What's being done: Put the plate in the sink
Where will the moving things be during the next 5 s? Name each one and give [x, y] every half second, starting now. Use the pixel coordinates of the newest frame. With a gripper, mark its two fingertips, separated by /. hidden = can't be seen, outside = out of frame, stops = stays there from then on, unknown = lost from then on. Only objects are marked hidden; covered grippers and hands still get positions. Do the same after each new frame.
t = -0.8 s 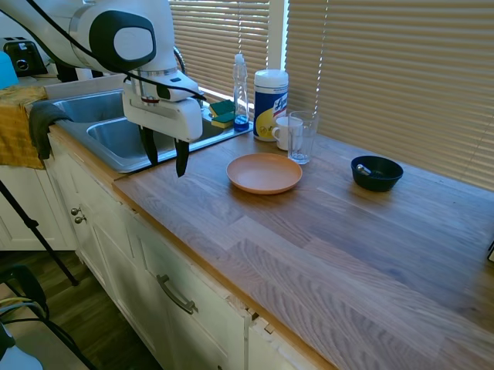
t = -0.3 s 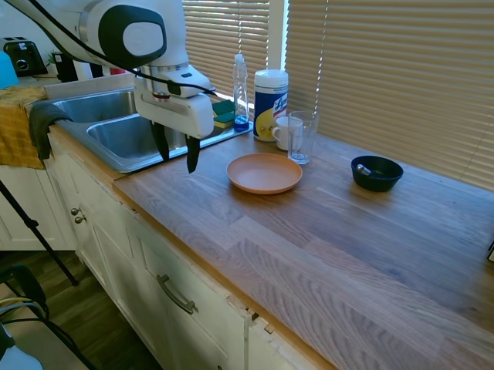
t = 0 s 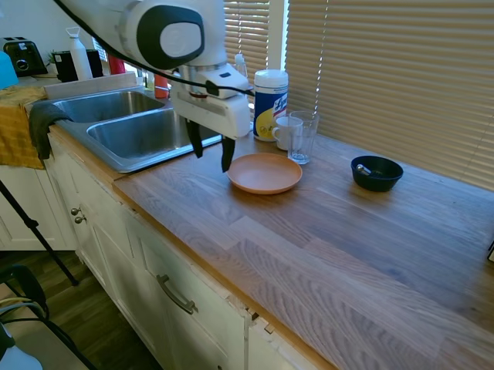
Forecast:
orange plate: [264, 173] [264, 173] [264, 173] [264, 173] [264, 173] [259, 172] [255, 170] [244, 160] [235, 151] [182, 123] [158, 119]
gripper: [226, 168]/[202, 155] [283, 171]/[259, 156] [303, 187]/[278, 171] [299, 184]/[273, 168] [295, 186]/[270, 169] [290, 186]/[272, 174] [286, 185]/[278, 179] [278, 180]/[278, 180] [262, 155]/[262, 155] [213, 130]/[213, 130] [183, 123]/[183, 123]

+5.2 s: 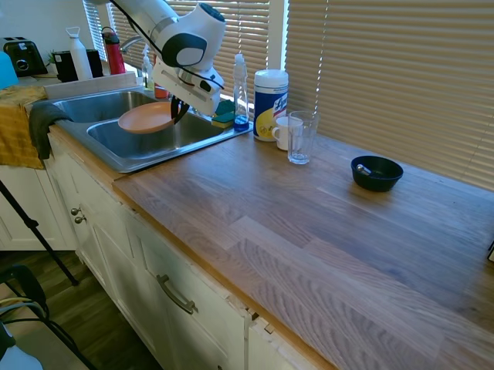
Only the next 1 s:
orange plate: [148, 117] [144, 135] [144, 154]
gripper: [175, 121]/[175, 121] [168, 134]/[168, 134] [167, 153]/[167, 153]

